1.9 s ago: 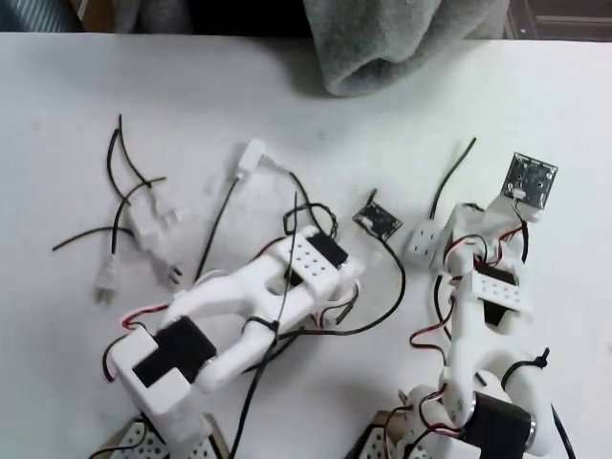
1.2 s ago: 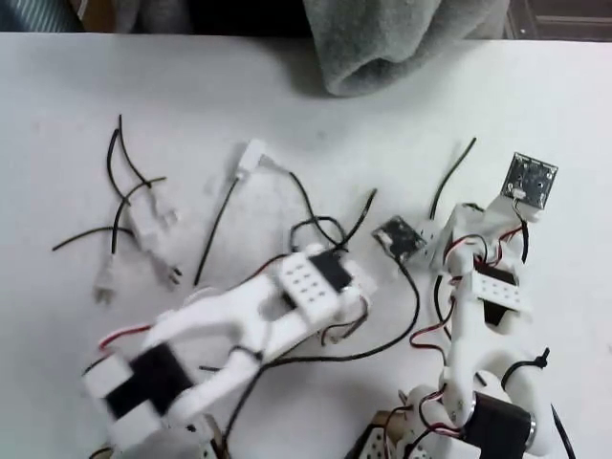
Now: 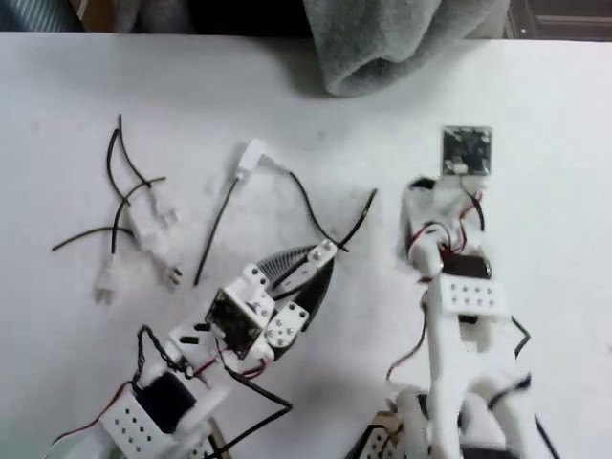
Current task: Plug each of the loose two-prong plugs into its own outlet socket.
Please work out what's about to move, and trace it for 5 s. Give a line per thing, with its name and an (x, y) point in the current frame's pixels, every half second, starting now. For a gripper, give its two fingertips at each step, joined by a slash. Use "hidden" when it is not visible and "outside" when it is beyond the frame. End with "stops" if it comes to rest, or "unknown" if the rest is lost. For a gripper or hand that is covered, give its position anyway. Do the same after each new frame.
white two-prong plug with black cord: (320, 254) hidden hidden hidden hidden (325, 251) (295, 235) hidden hidden hidden hidden
left gripper: (318, 246)/(334, 257) (318, 246)/(333, 257) (318, 246)/(333, 257) (318, 246)/(333, 257) (319, 245)/(332, 256) (319, 245)/(332, 256) (289, 231)/(301, 239) (260, 212)/(273, 220) (254, 211)/(268, 217) (260, 234)/(275, 240) (267, 251)/(282, 257)
right gripper: (417, 191)/(427, 189) (376, 209)/(384, 206) (334, 226)/(341, 222) (293, 244)/(298, 238) (330, 227)/(337, 222) (367, 211)/(377, 207) (400, 210)/(410, 208) (429, 220)/(438, 219) (442, 225)/(450, 225) (453, 228)/(462, 228) (461, 229)/(470, 230)

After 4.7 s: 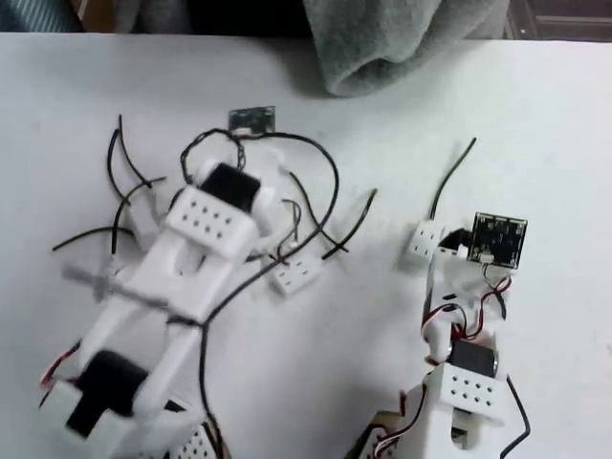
left gripper: (262, 247)/(277, 252) (270, 254)/(284, 261) (278, 262)/(292, 269) (278, 264)/(292, 270) (278, 267)/(291, 271) (276, 268)/(290, 272) (275, 269)/(289, 272) (275, 270)/(290, 273) (274, 269)/(289, 272) stops

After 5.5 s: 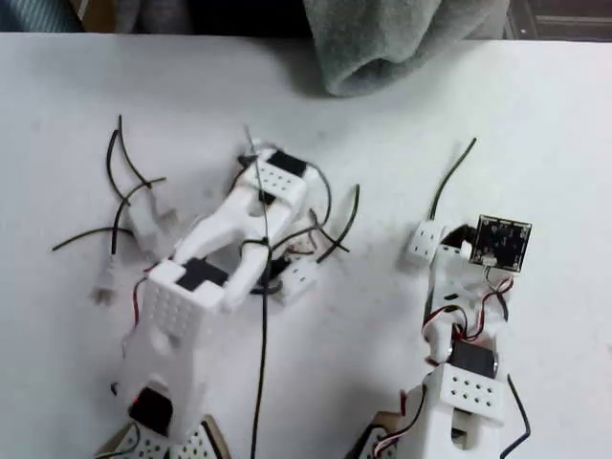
left gripper: (268, 271)/(282, 273) (260, 258)/(291, 265) (270, 196)/(337, 201) (262, 226)/(325, 255) (271, 253)/(327, 289) (283, 268)/(324, 306) (284, 257)/(300, 280) (257, 187)/(275, 205) (242, 165)/(260, 180) (195, 152)/(219, 164) (121, 124)/(158, 132)
right gripper: (464, 227)/(472, 228) (465, 227)/(473, 228) (465, 227)/(473, 228) (476, 226)/(485, 229) stops

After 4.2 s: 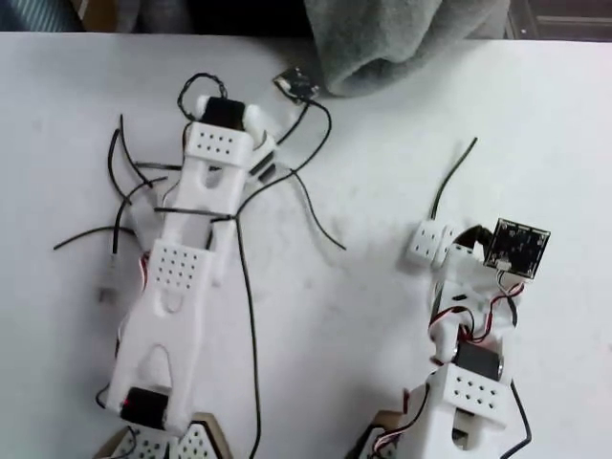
white outlet socket with black cord: (144, 225) (144, 225) (144, 225) (144, 225) (144, 225) (144, 225) (142, 223) (138, 220) (138, 210) (139, 198) (140, 186)
white two-prong plug with black cord: hidden hidden hidden (165, 269) (165, 269) (165, 269) (164, 266) (160, 261) (166, 253) (174, 244) (182, 235)
left gripper: (239, 169)/(256, 184) (165, 141)/(195, 151) (92, 113)/(133, 119) (41, 140)/(95, 142) (68, 217)/(131, 218) (117, 228)/(179, 235) (125, 226)/(174, 233) (126, 224)/(154, 226) (126, 217)/(150, 219) (126, 208)/(151, 212) (126, 199)/(151, 205)

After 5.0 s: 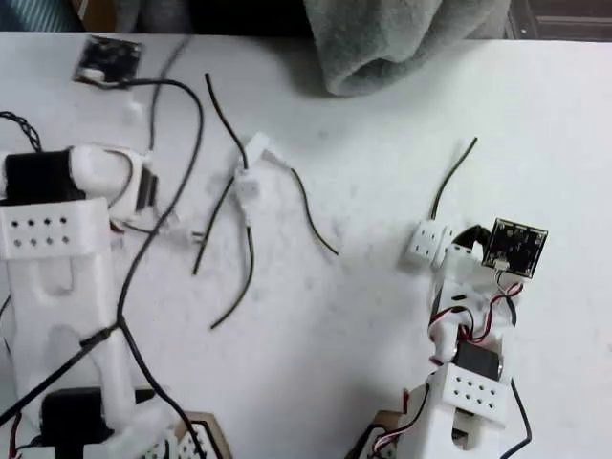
white outlet socket with black cord: (247, 185) (263, 188) (280, 191) (287, 192) stops
white two-prong plug with black cord: (248, 206) (257, 208) (266, 211) stops
white outlet socket with black cord: (140, 186) (190, 237) (240, 288) (272, 313) (287, 321) (279, 321) (276, 317) (271, 310) stops
left gripper: (126, 199)/(151, 205) (176, 242)/(197, 254) (227, 284)/(243, 303) (259, 306)/(274, 329) (274, 313)/(292, 345) (261, 308)/(292, 368) (239, 284)/(280, 336) (199, 253)/(247, 289) (149, 219)/(203, 237) (96, 184)/(158, 184) (98, 213)/(148, 216)

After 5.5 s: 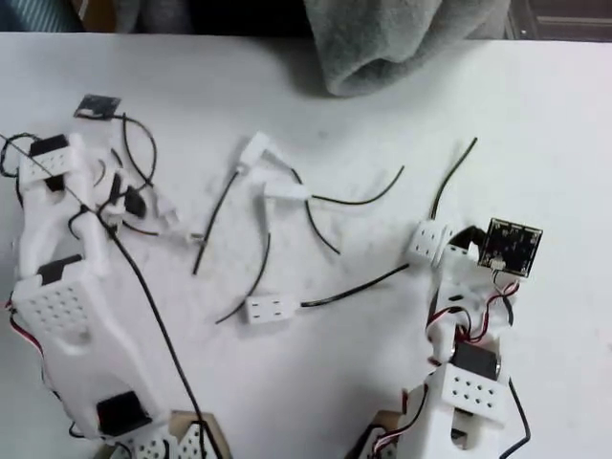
white two-prong plug with black cord: (115, 217) (115, 217) (115, 217) (112, 221) (110, 224) (109, 226) (108, 228) (108, 232) (107, 236) stops
white two-prong plug with black cord: (182, 238) (182, 238) (182, 238) (179, 240) (175, 245) (173, 251) (170, 257) stops
left gripper: (107, 213)/(142, 216) (108, 208)/(138, 212) (107, 209)/(136, 214) (105, 221)/(127, 228) (103, 231)/(122, 240) (103, 233)/(121, 244) (102, 235)/(120, 248) (98, 238)/(113, 257) (93, 240)/(106, 267) (90, 242)/(103, 275) (93, 242)/(115, 276)

